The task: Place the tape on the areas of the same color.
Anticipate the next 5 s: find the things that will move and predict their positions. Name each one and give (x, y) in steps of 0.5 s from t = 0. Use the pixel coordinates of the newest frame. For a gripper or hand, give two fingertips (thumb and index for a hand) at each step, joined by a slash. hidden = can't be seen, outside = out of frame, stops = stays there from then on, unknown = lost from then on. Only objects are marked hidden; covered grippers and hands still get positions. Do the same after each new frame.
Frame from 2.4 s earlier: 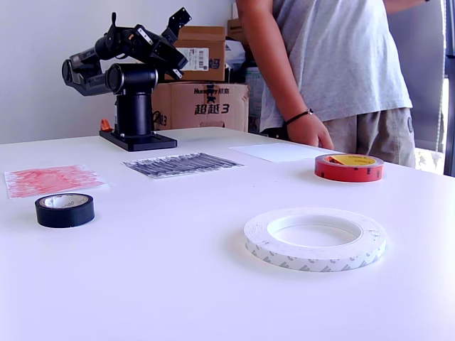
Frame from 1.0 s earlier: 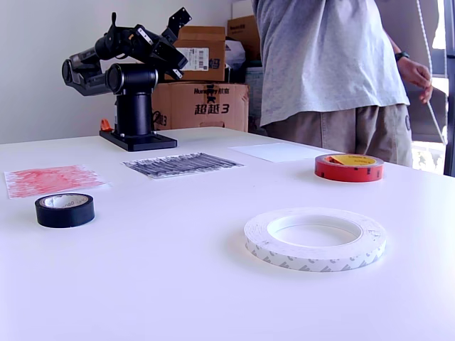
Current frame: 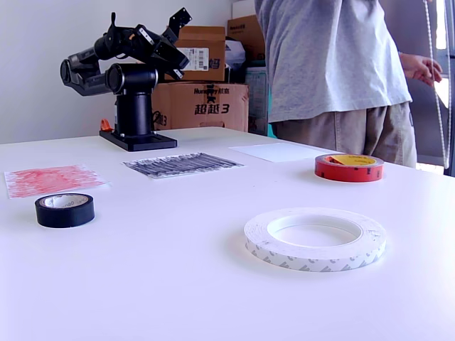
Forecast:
black robot gripper: (184, 64)/(187, 63) (188, 36)/(191, 35) outside outside outside outside (277, 21)/(282, 20) (277, 49)/(283, 48) (275, 76)/(281, 75) (270, 99)/(277, 98) (290, 121)/(304, 119)
hand on the right: (430, 77)/(439, 80) (431, 83)/(434, 93) outside outside outside outside outside outside outside outside outside

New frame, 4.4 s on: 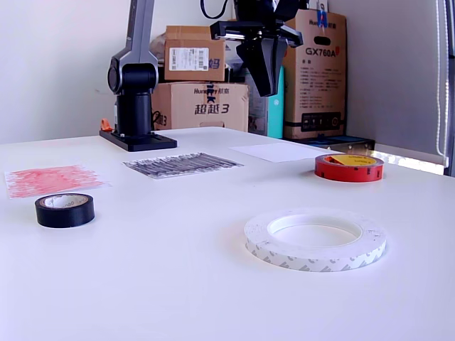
red tape roll: (349, 168) (349, 168) (349, 168) (349, 168) (349, 168) (348, 165) (337, 157) (265, 108) (180, 74) (113, 83) (83, 117)
black robot gripper: (266, 95)/(272, 94) (286, 117)/(298, 114) (306, 138)/(324, 135) (316, 152)/(337, 149) (319, 165)/(339, 162) (319, 172)/(335, 167) (308, 167)/(321, 163) (228, 117)/(242, 114) (142, 81)/(157, 79) (75, 87)/(90, 85) (46, 119)/(60, 118)

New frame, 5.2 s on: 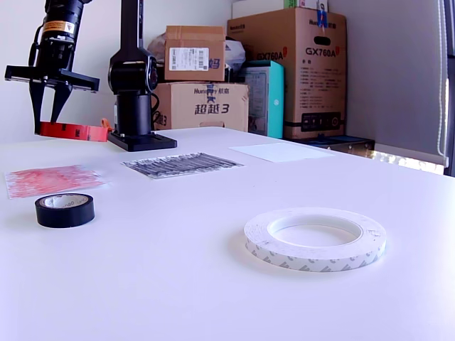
red tape roll: (73, 131) (46, 151) (33, 157) (40, 163) (46, 170) (52, 175) stops
black robot gripper: (37, 133)/(51, 132) (9, 152)/(23, 151) (0, 156)/(9, 156) (5, 164)/(16, 163) (10, 173)/(23, 171) (12, 178)/(31, 177) (7, 139)/(41, 142) (10, 85)/(47, 94) outside outside (122, 50)/(186, 53)

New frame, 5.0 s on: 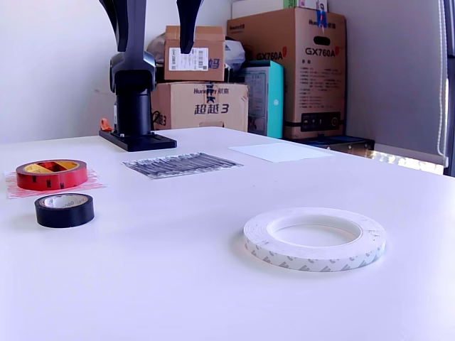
black tape roll: (65, 210) (65, 210) (65, 210) (65, 210) (65, 210) (65, 210) (65, 210) (64, 211) (60, 212) (57, 205) (71, 179)
black robot gripper: (122, 50)/(186, 53) (75, 102)/(130, 104) (71, 129)/(123, 130) (67, 157)/(116, 157) (44, 170)/(95, 171) (46, 184)/(98, 185) (55, 202)/(106, 202) (62, 207)/(101, 207) (71, 207)/(91, 206) (73, 198)/(88, 198) (87, 171)/(102, 171)

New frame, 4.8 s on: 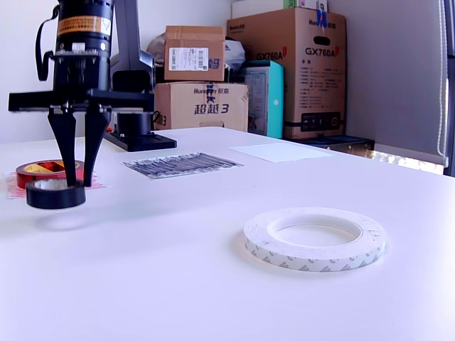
black tape roll: (55, 194) (93, 156) (184, 122) (193, 120) (187, 136) (183, 146) (184, 151) (186, 156) stops
black robot gripper: (72, 186)/(87, 186) (110, 149)/(124, 148) (195, 117)/(205, 117) (199, 116)/(208, 115) (192, 132)/(201, 131) (188, 143)/(196, 142) (188, 147)/(196, 146) (188, 146)/(197, 146) (193, 128)/(204, 128) (210, 97)/(220, 99) (244, 85)/(258, 87)

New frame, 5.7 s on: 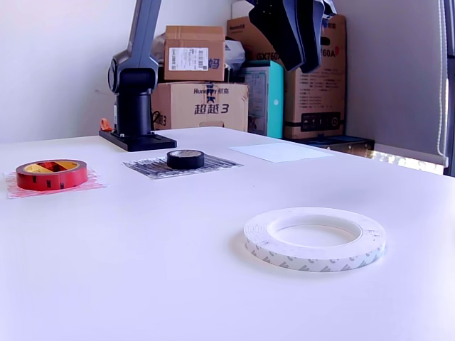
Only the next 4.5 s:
white tape roll: (315, 239) (301, 232) (297, 210) (300, 196) (303, 182) (303, 182) (303, 182) (292, 185) (264, 193) (247, 198)
black robot gripper: (292, 70)/(310, 71) (282, 117)/(306, 116) (268, 191)/(291, 189) (259, 193)/(282, 191) (250, 195)/(273, 193) (256, 142)/(276, 141) (261, 89)/(278, 89) (264, 71)/(280, 70) (262, 104)/(280, 103) (261, 124)/(280, 122)
hand on the right: outside (424, 212)/(367, 222) (405, 193)/(346, 202) outside outside outside outside outside outside (306, 198)/(284, 193)

